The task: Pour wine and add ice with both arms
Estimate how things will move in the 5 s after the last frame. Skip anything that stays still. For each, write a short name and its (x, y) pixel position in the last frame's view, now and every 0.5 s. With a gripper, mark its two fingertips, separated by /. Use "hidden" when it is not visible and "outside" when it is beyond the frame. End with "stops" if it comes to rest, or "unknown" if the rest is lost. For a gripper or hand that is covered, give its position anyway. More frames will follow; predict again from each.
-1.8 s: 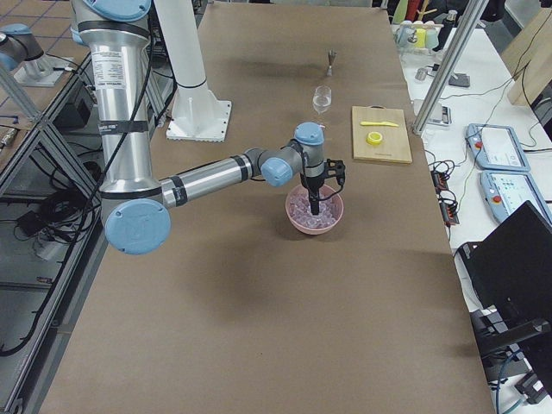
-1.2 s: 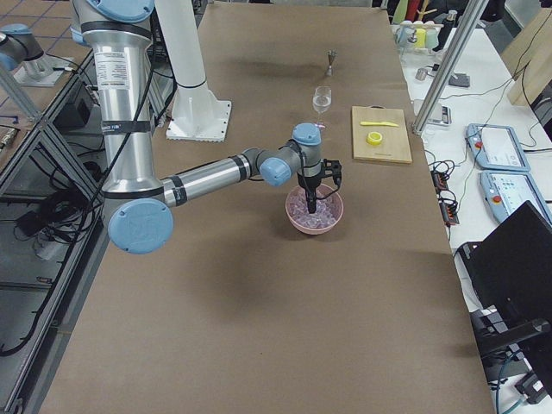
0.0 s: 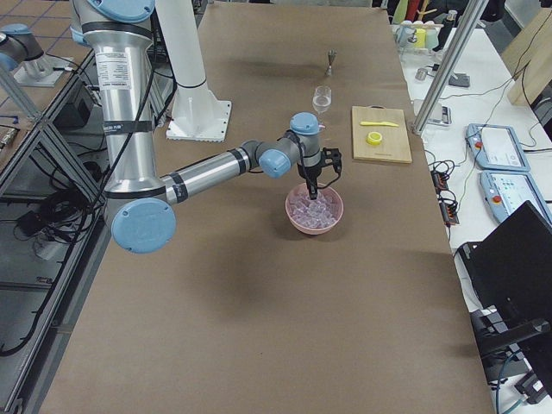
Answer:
clear ice cube: (313, 199) (313, 161) (314, 122) (315, 94) (318, 92) (320, 90) (322, 92) (322, 96) (322, 101) stops
robot's right gripper: (313, 194)/(314, 200) (320, 153)/(322, 160) (319, 109)/(319, 115) (315, 87)/(315, 93) (320, 86)/(319, 91) (322, 87)/(321, 91) (324, 88)/(323, 92) (323, 87)/(322, 92) (324, 81)/(321, 93) (328, 79)/(326, 93) (332, 98)/(333, 116)

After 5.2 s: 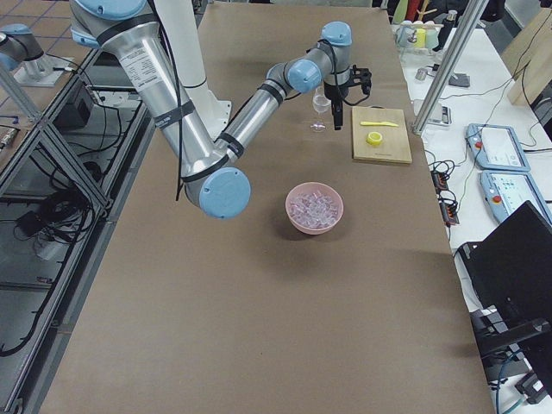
robot's right gripper: (335, 111)/(337, 129) (339, 166)/(341, 188) (317, 227)/(312, 252) (303, 255)/(296, 280) (295, 252)/(294, 279) (283, 263)/(281, 292) (281, 272)/(279, 301) (286, 269)/(284, 298) (291, 262)/(291, 291) stops

